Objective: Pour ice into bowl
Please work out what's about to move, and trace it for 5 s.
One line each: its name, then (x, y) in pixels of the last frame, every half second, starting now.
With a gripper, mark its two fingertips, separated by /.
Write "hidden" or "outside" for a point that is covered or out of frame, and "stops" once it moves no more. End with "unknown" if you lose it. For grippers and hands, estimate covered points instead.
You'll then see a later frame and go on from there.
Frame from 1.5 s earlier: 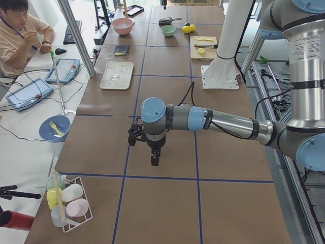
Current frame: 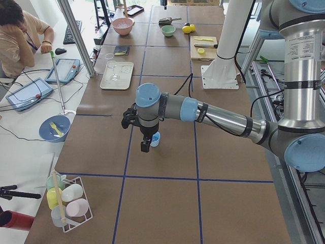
green bowl: (168, 31) (168, 31) (168, 31) (168, 31) (164, 38) (161, 49) (161, 68) (162, 74) (162, 77) (163, 80) (163, 81)
robot's right gripper: (167, 14)/(165, 11) (166, 25)/(165, 21) (167, 32)/(166, 28) (167, 32)/(167, 31) (166, 33)/(166, 33) (163, 48)/(163, 48) (165, 68)/(165, 68) (165, 78)/(166, 77) (166, 79)/(166, 78) (166, 79)/(166, 79) (164, 78)/(167, 75)

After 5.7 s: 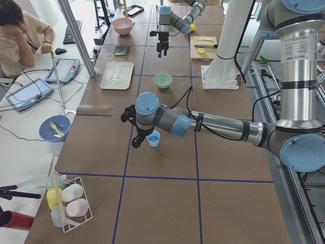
robot's left gripper: (139, 145)/(150, 132) (136, 139)/(148, 128) (143, 137)/(152, 124) (154, 138)/(158, 123) (161, 143)/(162, 129) (166, 143)/(167, 130) (163, 146)/(164, 133) (162, 143)/(163, 131) (159, 144)/(160, 132) (154, 144)/(154, 132) (150, 146)/(151, 133)

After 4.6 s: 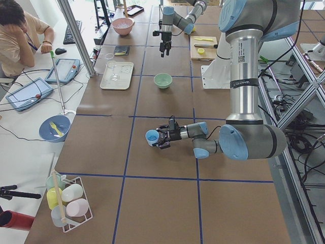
light blue cup: (152, 138) (152, 137) (151, 137) (150, 126) (150, 114) (152, 100) (154, 85) (156, 78) (157, 76) (158, 75) (158, 74)
robot's left gripper: (153, 145)/(153, 132) (150, 146)/(150, 134) (148, 146)/(148, 135) (147, 144)/(147, 135) (145, 109)/(147, 103) (148, 82)/(152, 81) (150, 80)/(154, 83) (152, 79)/(156, 85) (154, 76)/(158, 84) (155, 73)/(157, 82) (154, 70)/(156, 79)

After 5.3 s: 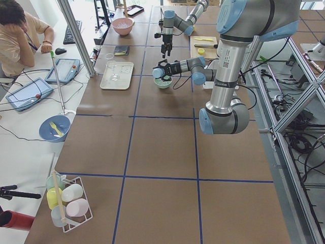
light blue cup: (158, 73) (157, 87) (156, 101) (155, 113) (153, 124) (153, 134) (153, 135) (152, 137) stops
robot's left gripper: (153, 72)/(156, 80) (152, 92)/(157, 94) (154, 108)/(156, 105) (153, 122)/(153, 116) (151, 133)/(150, 125) (151, 143)/(149, 134) (150, 144)/(148, 136) (150, 145)/(148, 136) stops

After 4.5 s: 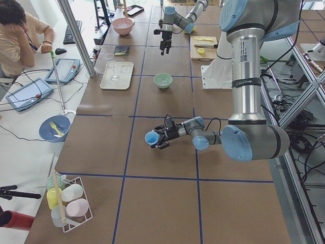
green bowl: (163, 81) (163, 81) (163, 81) (163, 81) (163, 81) (163, 81) (163, 81) (163, 81) (163, 81) (162, 74) (162, 66)
robot's left gripper: (151, 146)/(149, 135) (151, 147)/(149, 135) (152, 143)/(149, 131) (152, 138)/(150, 125) (151, 131)/(152, 119) (146, 131)/(151, 121) (141, 140)/(150, 131) (147, 157)/(157, 145) (146, 164)/(154, 150) stops
robot's right gripper: (163, 56)/(168, 55) (163, 57)/(168, 55) (163, 57)/(168, 55) (163, 57)/(168, 55) (163, 57)/(168, 55) (163, 56)/(168, 55) (165, 58)/(169, 57) (166, 67)/(170, 64) (163, 78)/(166, 73) (165, 79)/(167, 75) (166, 74)/(166, 74)

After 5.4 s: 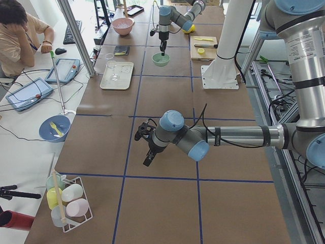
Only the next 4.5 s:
green bowl: (161, 59) (163, 50) (166, 41) (166, 38) stops
robot's left gripper: (146, 163)/(154, 149) (146, 163)/(154, 149) (146, 162)/(154, 148) (146, 161)/(154, 147) (146, 160)/(154, 146) (146, 160)/(154, 146) (146, 161)/(154, 148) (149, 167)/(156, 152) (154, 166)/(159, 150) (156, 168)/(161, 151)
robot's right gripper: (164, 57)/(164, 57) (165, 44)/(165, 43) (167, 37)/(167, 37) (168, 35)/(168, 35) (168, 35)/(168, 35) (167, 33)/(167, 32) (163, 23)/(165, 21) (164, 12)/(164, 9) (166, 5)/(165, 1) (166, 4)/(165, 0)

